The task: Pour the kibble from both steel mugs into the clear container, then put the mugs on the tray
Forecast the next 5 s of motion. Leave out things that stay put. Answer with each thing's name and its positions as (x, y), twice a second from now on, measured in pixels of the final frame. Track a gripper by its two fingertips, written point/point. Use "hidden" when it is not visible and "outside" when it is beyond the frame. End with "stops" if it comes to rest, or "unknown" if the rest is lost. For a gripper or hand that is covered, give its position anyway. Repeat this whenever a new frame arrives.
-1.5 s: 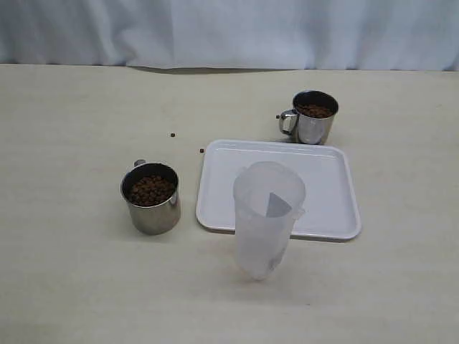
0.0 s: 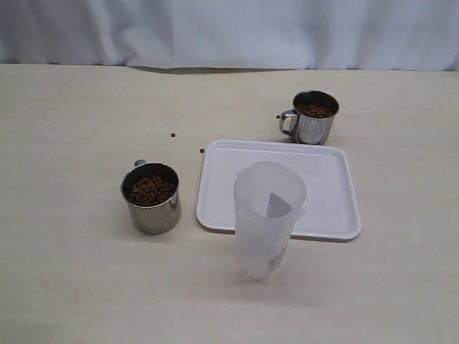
steel mug: (312, 118) (312, 118) (312, 118) (312, 118) (312, 118) (312, 118) (311, 118) (311, 118) (317, 111) (329, 97) (340, 82)
robot's right gripper: outside outside (433, 141)/(437, 140) (344, 124)/(347, 122) (344, 134)/(346, 132) (332, 131)/(353, 111) (295, 135)/(315, 115) (293, 119)/(314, 100) (296, 118)/(319, 103) (296, 117)/(315, 103) (330, 78)/(344, 76)

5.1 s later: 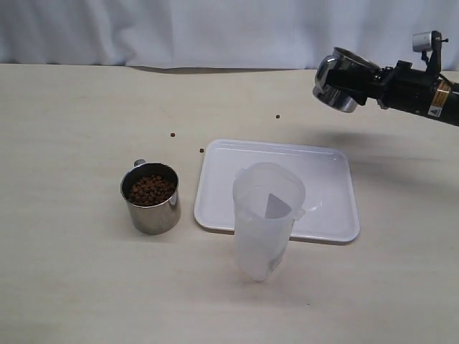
steel mug: (343, 80) (340, 77) (337, 74) (334, 72) (340, 70) (347, 68) (321, 85) (299, 96) (290, 112) (292, 112) (295, 109)
brown kibble: hidden hidden hidden (336, 69) (342, 71) (349, 73) (321, 90) (300, 104) (291, 121) (293, 124) (297, 124)
robot's right gripper: (328, 74)/(342, 72) (320, 58)/(341, 51) (278, 69)/(303, 52) (303, 81)/(335, 53) (314, 121)/(346, 83) (317, 90)/(353, 46) (294, 105)/(321, 61) (274, 117)/(296, 68) (272, 131)/(288, 82) (270, 129)/(285, 78) (277, 123)/(292, 69)

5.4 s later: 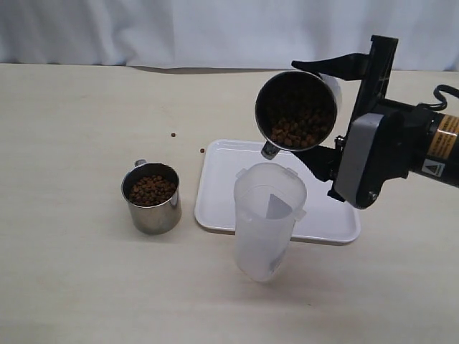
brown kibble: (298, 128) (299, 130) (296, 132) (296, 132) (296, 134) (295, 135) (293, 136) (292, 136) (290, 136) (290, 137) (288, 141)
robot's right gripper: (280, 125)/(292, 71) (282, 126)/(292, 73) (280, 127)/(290, 74) (280, 127)/(290, 74) (282, 126)/(288, 75) (281, 124)/(285, 74) (281, 124)/(285, 74) (280, 127)/(280, 79) stops

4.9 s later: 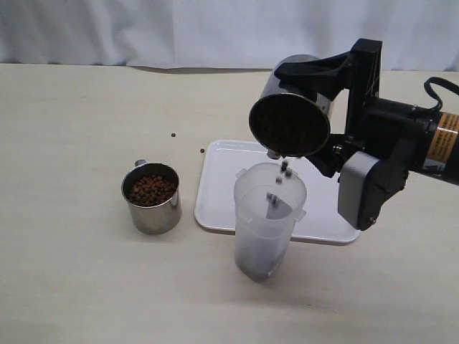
steel mug: (292, 106) (291, 104) (290, 102) (289, 100) (289, 98) (289, 97) (289, 96) (290, 96) (291, 97) (289, 103) (288, 108)
brown kibble: (289, 138) (285, 151) (280, 168) (274, 188) (269, 210) (266, 228) (264, 237) (263, 240) (262, 244) stops
robot's right gripper: (280, 123)/(278, 78) (280, 121)/(276, 78) (277, 119)/(274, 76) (276, 117)/(273, 75) (275, 115)/(272, 73) (276, 114)/(271, 75) (276, 113)/(271, 74) (278, 112)/(271, 76) (279, 112)/(268, 82) (278, 116)/(265, 90) (276, 120)/(262, 100)

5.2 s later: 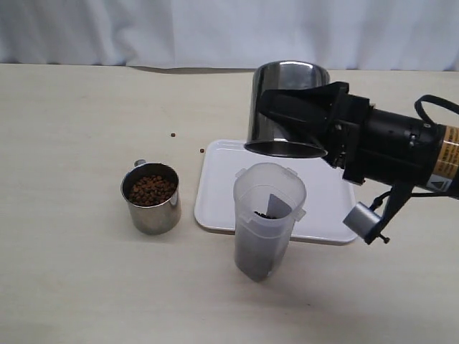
steel mug: (288, 110) (296, 104) (305, 95) (331, 62) (389, 19) (381, 72) (374, 125) (369, 132) stops
robot's right gripper: (276, 119)/(262, 103) (288, 107)/(275, 99) (290, 103)/(280, 90) (294, 89)/(314, 37) outside (366, 55)/(401, 42) (352, 122)/(378, 117) (349, 128)/(378, 118) (370, 91)/(406, 78) outside outside

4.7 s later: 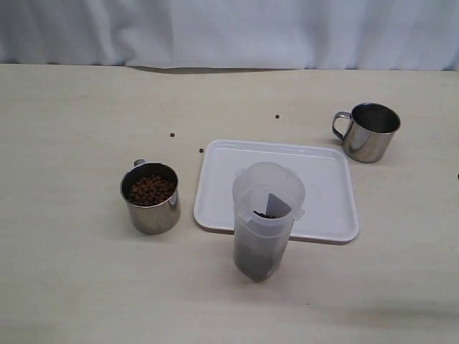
robot's right gripper: outside outside outside outside (451, 207)/(455, 205) (417, 235)/(421, 231) outside outside outside stops

